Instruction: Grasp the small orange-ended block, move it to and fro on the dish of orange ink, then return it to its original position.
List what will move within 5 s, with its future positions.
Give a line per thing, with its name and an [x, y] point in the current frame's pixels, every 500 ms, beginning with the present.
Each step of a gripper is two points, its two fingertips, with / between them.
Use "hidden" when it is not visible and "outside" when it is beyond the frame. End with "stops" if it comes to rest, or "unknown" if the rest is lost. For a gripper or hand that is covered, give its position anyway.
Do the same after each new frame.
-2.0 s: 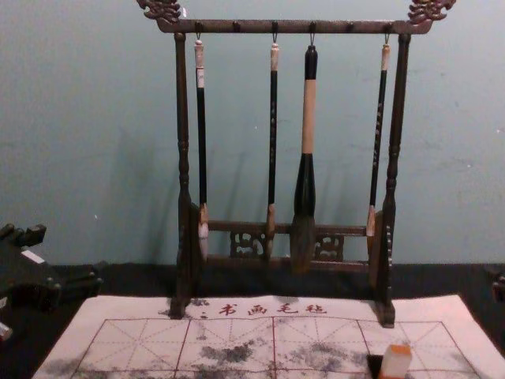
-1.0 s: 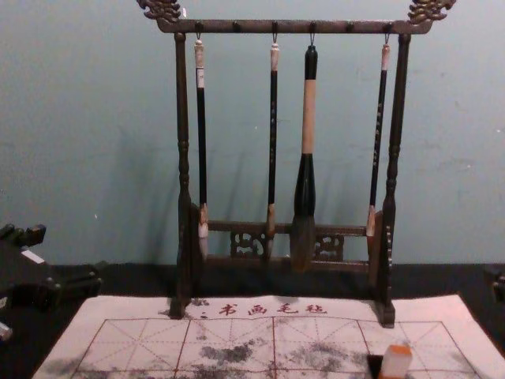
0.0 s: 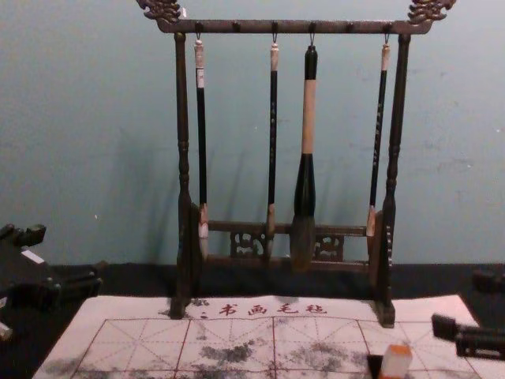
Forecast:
small orange-ended block: [393, 371] [393, 371] [393, 371] [393, 371] [393, 371] [393, 371] [394, 369] [394, 368] [387, 357] [369, 333] [350, 309]
robot's right gripper: [436, 319]/[475, 275] [413, 377]/[428, 310] outside/[403, 322] [388, 377]/[391, 310] outside/[382, 316] outside/[382, 317] [379, 367]/[380, 328] [384, 351]/[384, 341] [381, 331]/[381, 322] [384, 281]/[384, 272] [345, 285]/[344, 276]

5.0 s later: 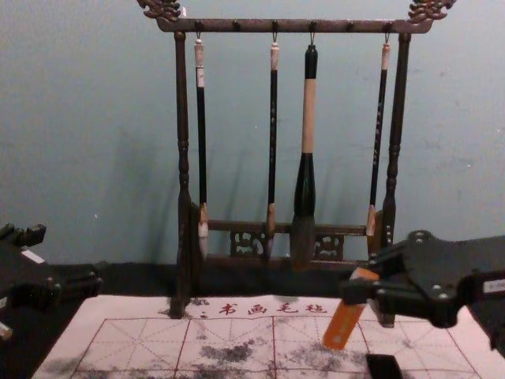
small orange-ended block: [350, 309] [308, 338] [288, 360] [289, 366] [290, 371] [284, 372] [292, 373] [301, 373] [289, 375] [278, 377] [264, 376]
robot's right gripper: [345, 285]/[344, 276] [292, 325]/[290, 316] [276, 345]/[274, 335] [277, 356]/[274, 345] [277, 364]/[274, 353] [271, 365]/[268, 355] [274, 363]/[271, 353] [288, 369]/[285, 358] outside/[287, 374] outside [246, 375]/[243, 364]

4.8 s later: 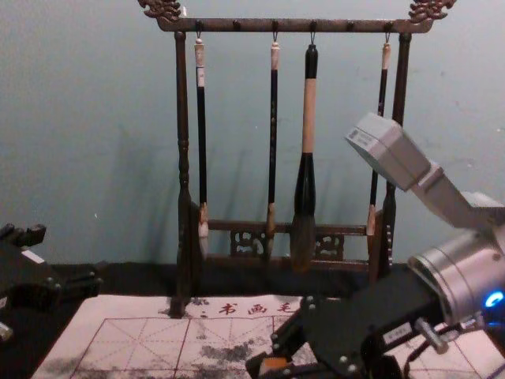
small orange-ended block: [271, 377] [255, 373] [257, 371] [275, 370] [288, 372] [298, 375] [295, 377] [281, 377] [264, 377] [259, 376] [267, 374]
robot's right gripper: outside/[252, 372] [239, 368]/[236, 357] [244, 363]/[241, 352] [261, 362]/[259, 351] [277, 364]/[274, 353] [285, 374]/[282, 363] outside/[277, 375] outside outside/[244, 377] [242, 375]/[239, 363] [254, 367]/[252, 356]

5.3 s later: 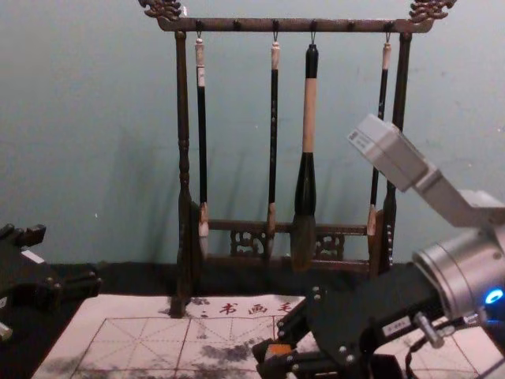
small orange-ended block: [275, 373] [287, 374] [296, 376] [291, 377] [274, 377] [265, 377] [264, 374] [271, 373] [277, 371] [278, 353] [298, 326]
robot's right gripper: [260, 368]/[258, 357] [277, 368]/[274, 357] [282, 377]/[279, 366] outside outside outside/[241, 371] [250, 370]/[247, 359] [262, 367]/[259, 356] [264, 365]/[262, 354] [262, 343]/[260, 332] [282, 303]/[279, 291]

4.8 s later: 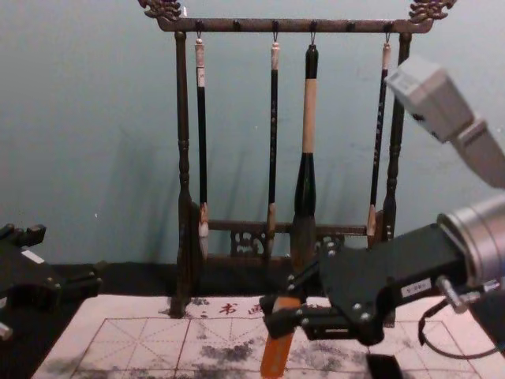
small orange-ended block: [279, 338] [327, 308] [388, 309] [394, 318] [400, 328] [398, 333] [396, 339] [394, 344] [391, 361] [389, 363] [391, 368]
robot's right gripper: [267, 320]/[265, 308] [315, 288]/[313, 276] [379, 290]/[377, 278] [390, 307]/[389, 296] [388, 307]/[387, 297] [381, 311]/[380, 301] [381, 312]/[380, 302] [381, 323]/[380, 313] [378, 343]/[377, 333] [376, 345]/[375, 335] [373, 355]/[372, 328]

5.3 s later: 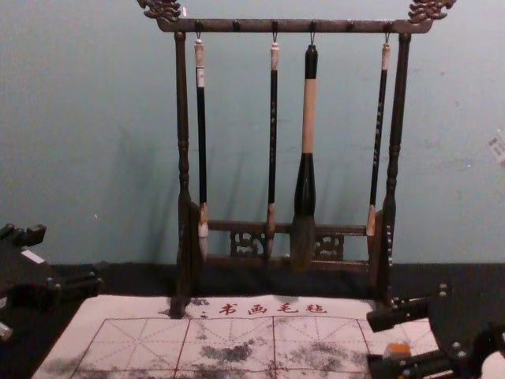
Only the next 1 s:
robot's right gripper: [373, 364]/[371, 320] [363, 306]/[376, 250] [410, 254]/[460, 225]

